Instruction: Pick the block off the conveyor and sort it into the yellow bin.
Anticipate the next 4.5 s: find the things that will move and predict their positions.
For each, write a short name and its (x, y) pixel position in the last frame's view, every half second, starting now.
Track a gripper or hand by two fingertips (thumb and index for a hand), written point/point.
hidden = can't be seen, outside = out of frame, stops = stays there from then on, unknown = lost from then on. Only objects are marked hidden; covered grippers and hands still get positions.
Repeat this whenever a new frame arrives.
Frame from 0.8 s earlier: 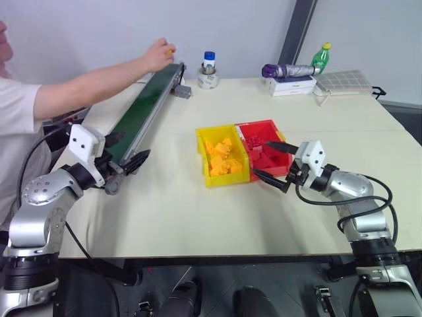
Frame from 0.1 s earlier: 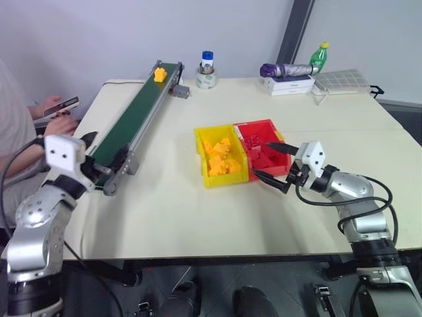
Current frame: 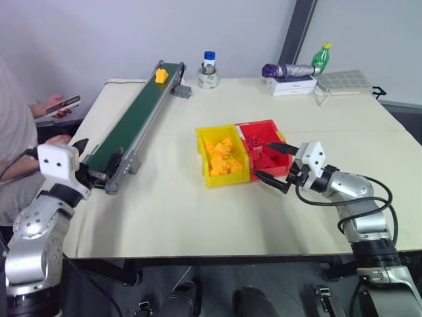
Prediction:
yellow toy block: (162, 76) (157, 83) (152, 90) (147, 98) (141, 107) (133, 117) (127, 124) (123, 129) (198, 125) (220, 145)
left gripper: (89, 139)/(122, 148) (74, 151)/(109, 154) (68, 157)/(103, 157) (68, 156)/(103, 156) (72, 154)/(106, 156) (86, 140)/(118, 142) (100, 131)/(127, 131) (113, 129)/(131, 129) (188, 123)/(206, 125) (197, 111)/(220, 120)
hand on the right: (68, 137)/(72, 139) (66, 143)/(70, 146) (65, 145)/(69, 146) (65, 144)/(70, 144) (65, 145)/(70, 143) (64, 144)/(69, 144) (63, 144)/(69, 145) (63, 145)/(69, 145) (62, 147)/(66, 148) (61, 147)/(65, 149)

